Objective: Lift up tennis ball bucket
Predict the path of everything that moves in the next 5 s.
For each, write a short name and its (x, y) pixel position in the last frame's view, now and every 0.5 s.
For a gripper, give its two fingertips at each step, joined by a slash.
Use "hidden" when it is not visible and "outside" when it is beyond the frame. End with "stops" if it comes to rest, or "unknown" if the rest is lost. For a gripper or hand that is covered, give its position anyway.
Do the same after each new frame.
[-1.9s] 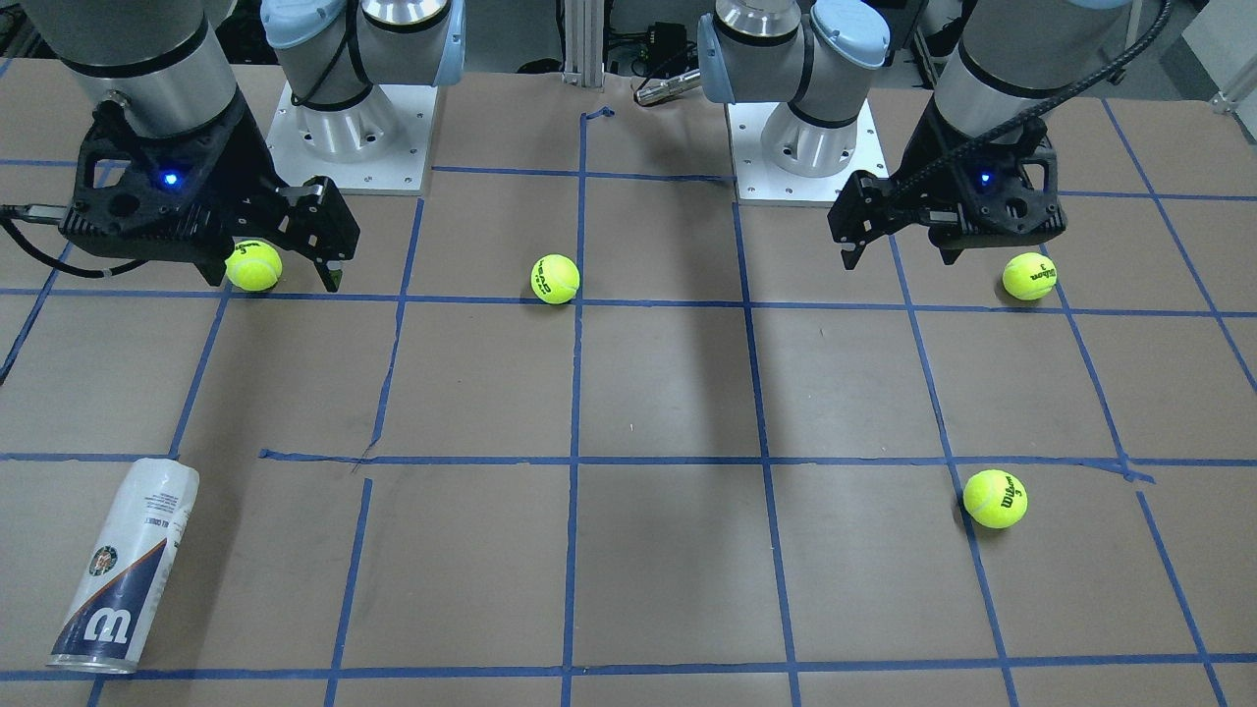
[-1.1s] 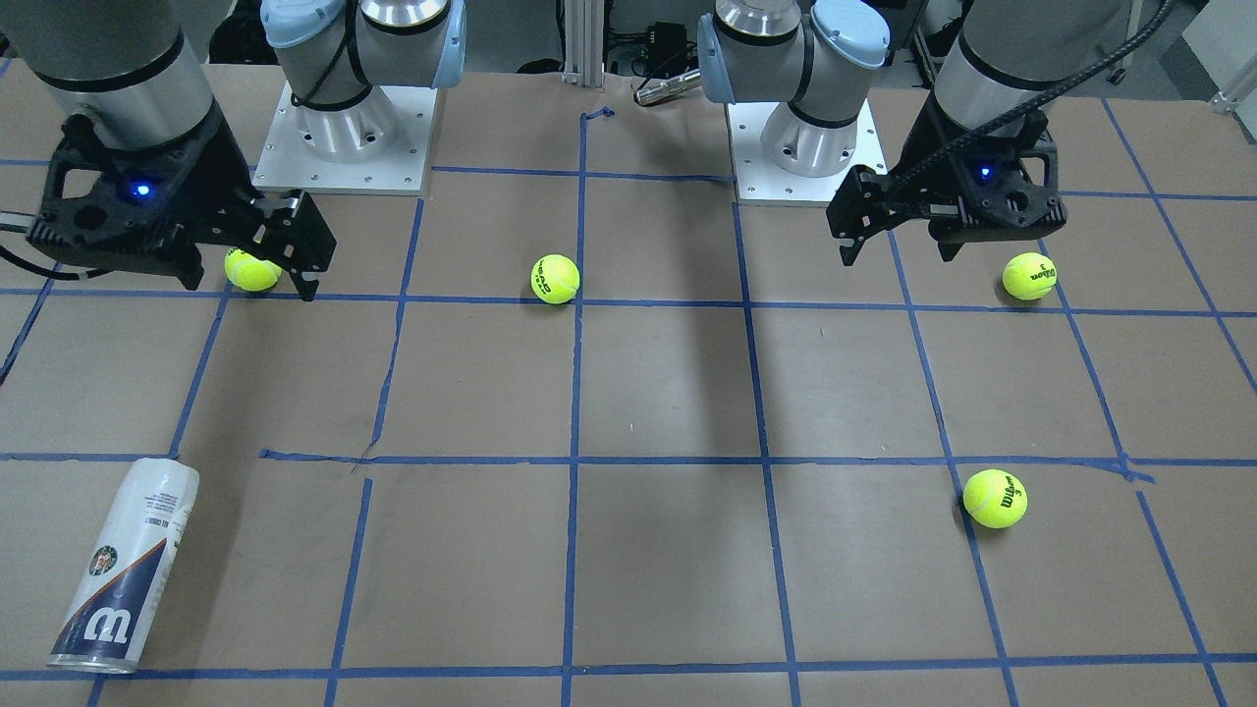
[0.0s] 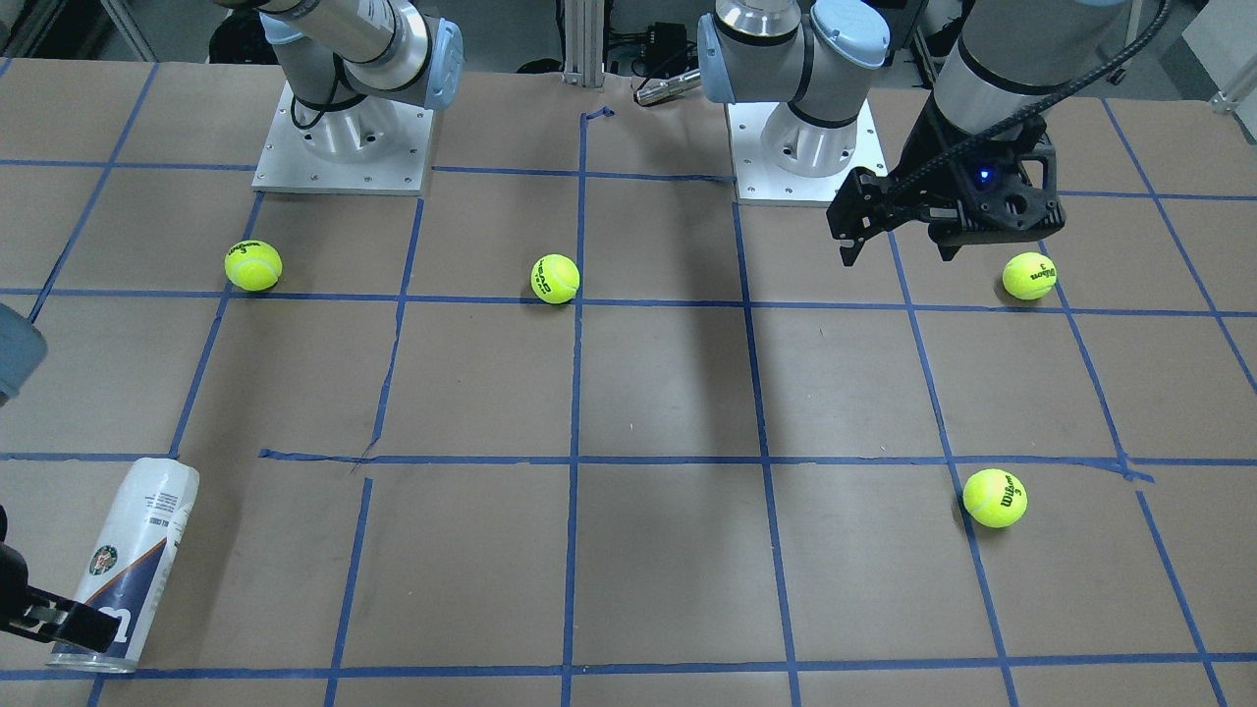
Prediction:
white and blue tennis ball can: (128, 564) (128, 564) (128, 564) (128, 564) (125, 562) (121, 558) (207, 537) (366, 515) (455, 505) (530, 499) (582, 499)
robot's right gripper: (105, 637)/(18, 613) (137, 649)/(54, 633) (152, 650)/(68, 641) (152, 658)/(69, 655) (146, 663)/(70, 660) (127, 664)/(54, 662) (250, 624)/(168, 641) (462, 556)/(401, 608) (616, 501)/(602, 560) (657, 475)/(662, 525) (669, 461)/(675, 517)

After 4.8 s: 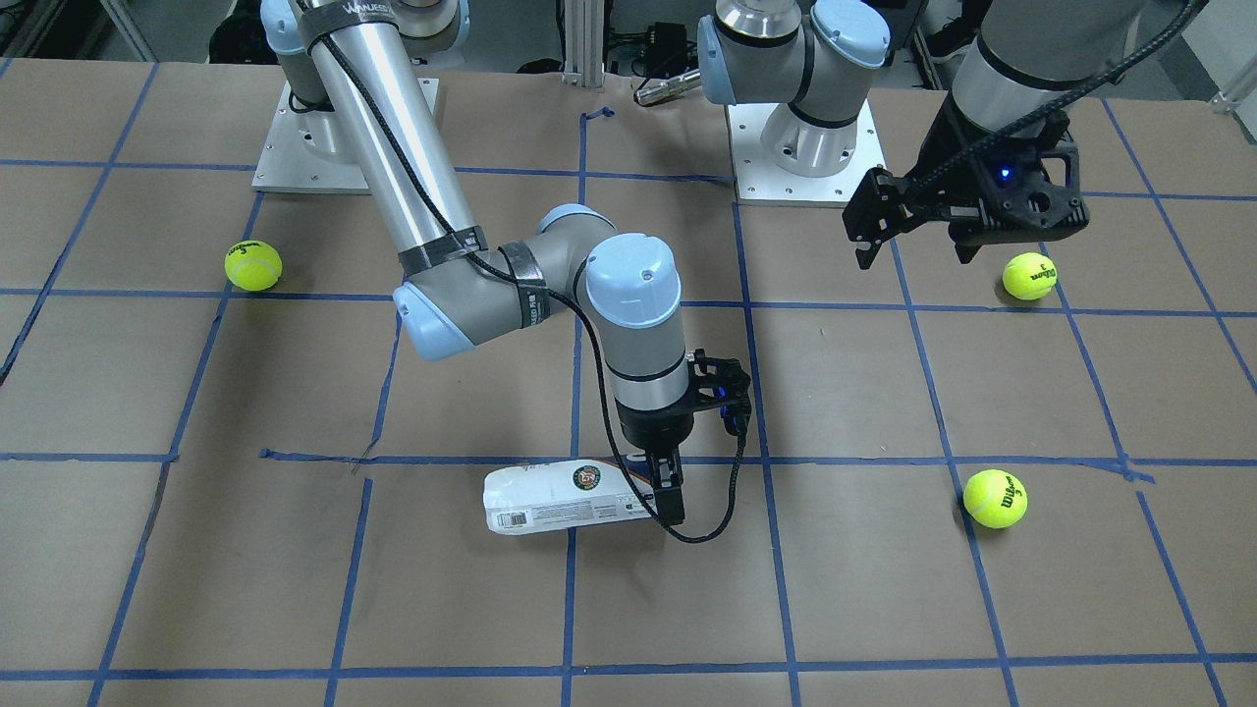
white and blue tennis ball can: (579, 495) (586, 506) (591, 513) (591, 513) (591, 513) (591, 513) (591, 513) (591, 513) (591, 513) (590, 523) (626, 536)
robot's left gripper: (956, 258)/(865, 263) (956, 263)/(866, 269) (957, 267)/(868, 273) (924, 354)/(841, 359) (860, 440)/(787, 443) (820, 480)/(750, 481) (758, 497)/(692, 496) (720, 496)/(657, 495) (689, 494)/(629, 493) (660, 493)/(617, 491) (662, 518)/(637, 520)
robot's right gripper: (667, 466)/(673, 516) (677, 460)/(681, 521) (604, 480)/(577, 554) (447, 396)/(362, 460) (363, 294)/(249, 310) (329, 234)/(216, 233) (331, 223)/(219, 221) (336, 225)/(225, 224) (334, 221)/(222, 219) (326, 217)/(212, 212) (328, 208)/(213, 203)

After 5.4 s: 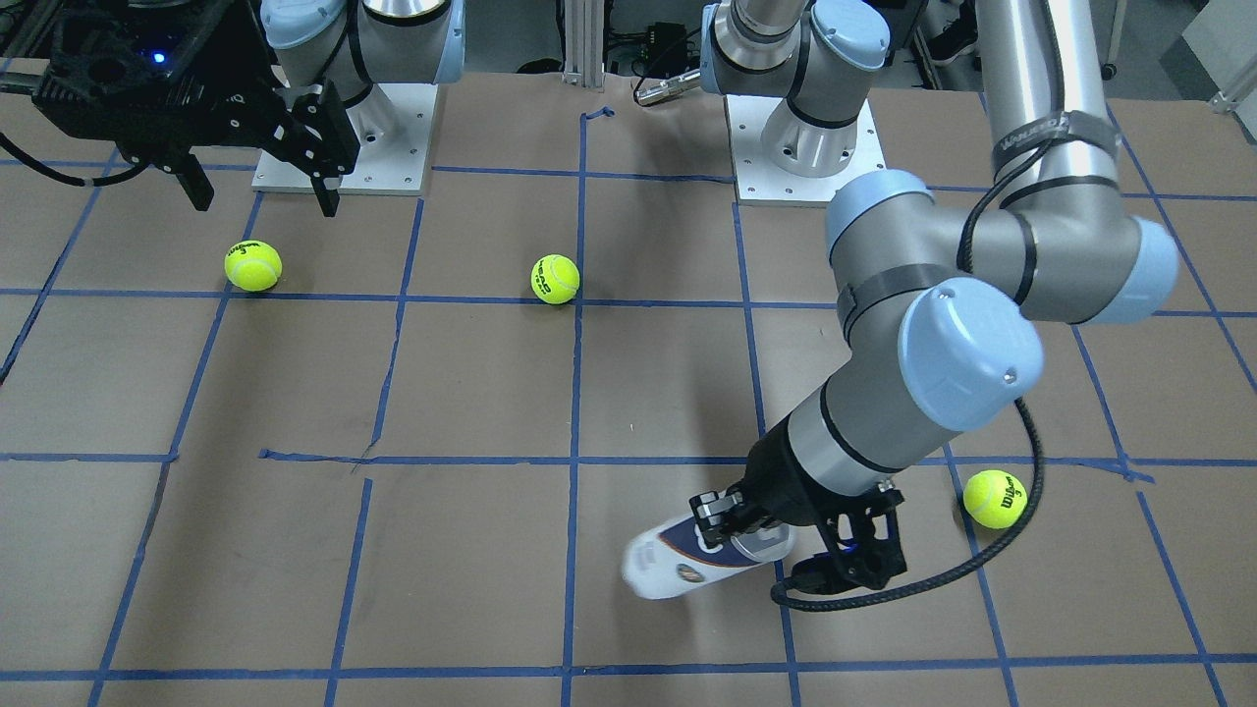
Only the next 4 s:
white and blue tennis ball can: (707, 548) (723, 547) (739, 546) (737, 538) (730, 528) stops
robot's left gripper: (713, 536)/(701, 538) (822, 530)/(818, 531) (759, 541)/(755, 541) (694, 519)/(690, 519) (702, 508)/(657, 507) (757, 470)/(655, 470) (937, 393)/(829, 398) (985, 306)/(885, 314) (964, 269)/(868, 274)

